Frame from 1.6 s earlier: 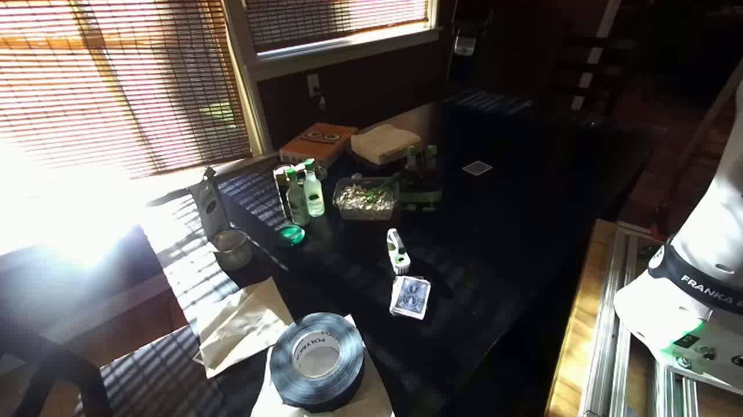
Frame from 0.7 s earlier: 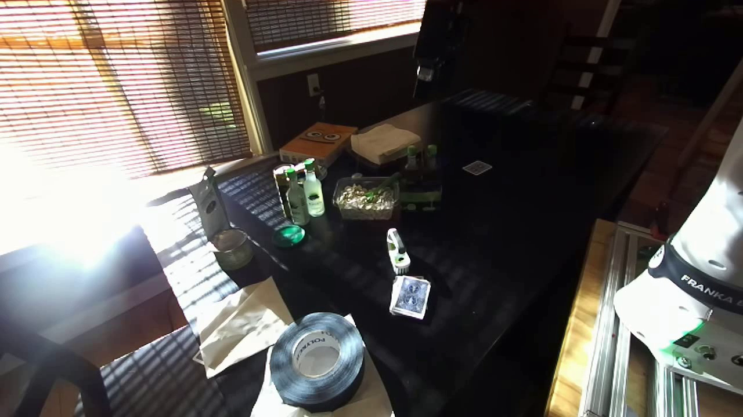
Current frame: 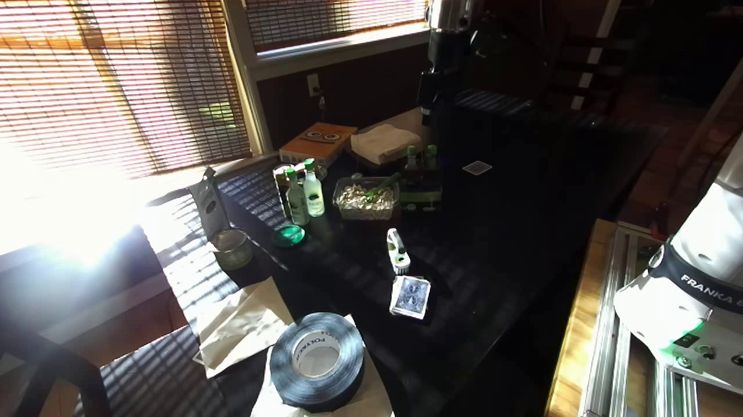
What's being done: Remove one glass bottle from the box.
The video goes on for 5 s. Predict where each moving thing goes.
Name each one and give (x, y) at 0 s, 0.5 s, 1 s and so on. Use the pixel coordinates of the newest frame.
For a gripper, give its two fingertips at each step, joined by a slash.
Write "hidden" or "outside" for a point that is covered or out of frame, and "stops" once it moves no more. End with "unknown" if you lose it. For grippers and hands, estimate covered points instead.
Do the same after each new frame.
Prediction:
gripper: (446, 113)/(427, 124) (442, 113)/(422, 124) (437, 120)/(422, 132) (421, 133)/(411, 144) (420, 135)/(411, 147) (416, 145)/(409, 158) (415, 152)/(409, 164) (411, 155)/(407, 161) (410, 152)/(407, 157) (418, 144)/(410, 156) (419, 146)/(413, 156)

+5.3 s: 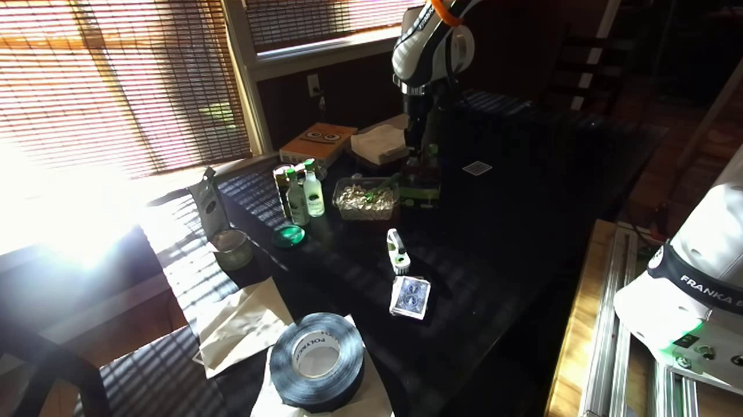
glass bottle with green cap: (412, 176) (412, 167) (397, 151) (381, 133) (358, 119) (288, 126) (246, 137) (249, 159) (254, 188) (256, 197) (264, 197)
gripper: (418, 149)/(414, 155) (416, 143)/(413, 148) (410, 93)/(406, 96) (369, 83)/(366, 86) (371, 85)/(368, 88) (292, 86)/(290, 91) (243, 107)/(244, 113) (247, 120)/(247, 127) (249, 166)/(251, 173) (252, 168)/(254, 175) (259, 172)/(260, 179)

